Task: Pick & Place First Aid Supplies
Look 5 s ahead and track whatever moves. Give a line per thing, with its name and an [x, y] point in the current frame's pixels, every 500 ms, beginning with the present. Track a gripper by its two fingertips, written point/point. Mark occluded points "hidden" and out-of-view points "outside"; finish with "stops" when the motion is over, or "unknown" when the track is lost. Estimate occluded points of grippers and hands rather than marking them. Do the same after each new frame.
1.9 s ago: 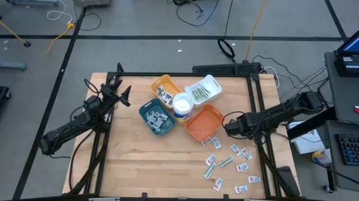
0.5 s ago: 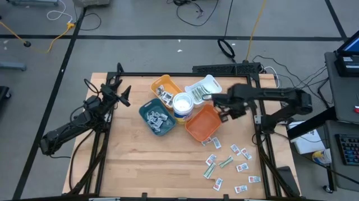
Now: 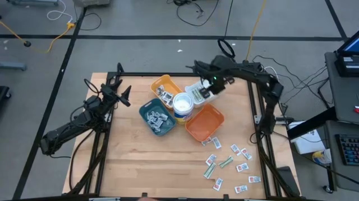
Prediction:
robot's right gripper: [219, 92]/[219, 92] [207, 86]/[207, 86] [201, 94]/[201, 94] [198, 92]/[202, 88] [203, 90]/[205, 82] [214, 120]/[213, 111] [225, 145]/[221, 136] [228, 161]/[223, 152] [229, 165]/[225, 156] [228, 163]/[226, 159] [228, 161]/[228, 161]

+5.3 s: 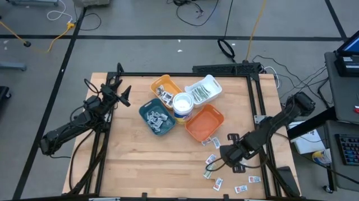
robot's right gripper: [229, 156]/[229, 156] [222, 138]/[222, 138] [219, 107]/[219, 107] [214, 93]/[214, 93] [201, 87]/[201, 87] [199, 89]/[199, 88] [199, 89]/[204, 84] [205, 92]/[207, 85] [210, 118]/[208, 110] [218, 152]/[213, 145] [217, 171]/[211, 165]

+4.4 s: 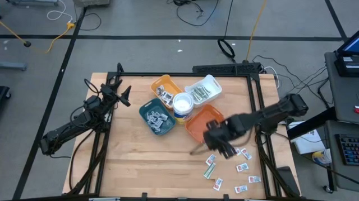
green and white sachet: [209, 170] [209, 170] [209, 170] hidden hidden hidden hidden hidden hidden hidden [209, 83]
robot's right gripper: [216, 146]/[212, 138] [218, 170]/[212, 163] [214, 173]/[208, 167] [211, 177]/[205, 172] [207, 176]/[206, 176] [209, 174]/[209, 174] [216, 168]/[216, 168] [212, 127]/[212, 127] [218, 93]/[218, 93] [215, 86]/[215, 86] [206, 77]/[206, 77]

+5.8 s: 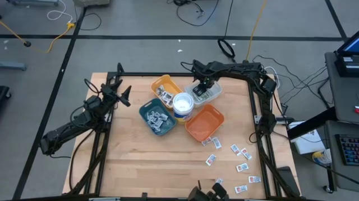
robot's right gripper: [202, 88]/[205, 86] [208, 88]/[214, 84] [216, 99]/[223, 96] [224, 121]/[231, 117] [229, 137]/[236, 133] [231, 146]/[237, 141] [231, 150]/[236, 146] [232, 152]/[233, 151] [236, 149]/[236, 149] [229, 139]/[229, 139] [211, 121]/[211, 121]

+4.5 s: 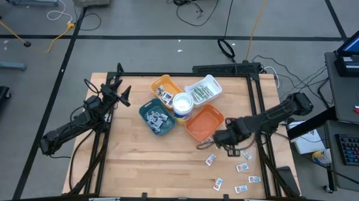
robot's right gripper: [229, 139]/[229, 139] [211, 121]/[211, 121] [207, 121]/[207, 121] [206, 123]/[207, 120] [208, 122]/[212, 118] [218, 129]/[222, 126] [236, 146]/[240, 143] [243, 154]/[246, 150] [241, 153]/[245, 149] [241, 152]/[241, 152] [239, 147]/[239, 147]

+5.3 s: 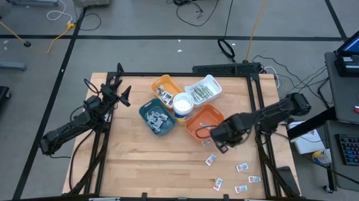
robot's right gripper: [232, 142]/[232, 142] [214, 125]/[214, 125] [208, 117]/[208, 117] [205, 121]/[206, 120] [204, 124]/[209, 120] [208, 131]/[213, 126] [231, 151]/[232, 144] [245, 164]/[245, 157] [241, 169]/[241, 163] [238, 171]/[237, 165] [236, 167]/[235, 167]

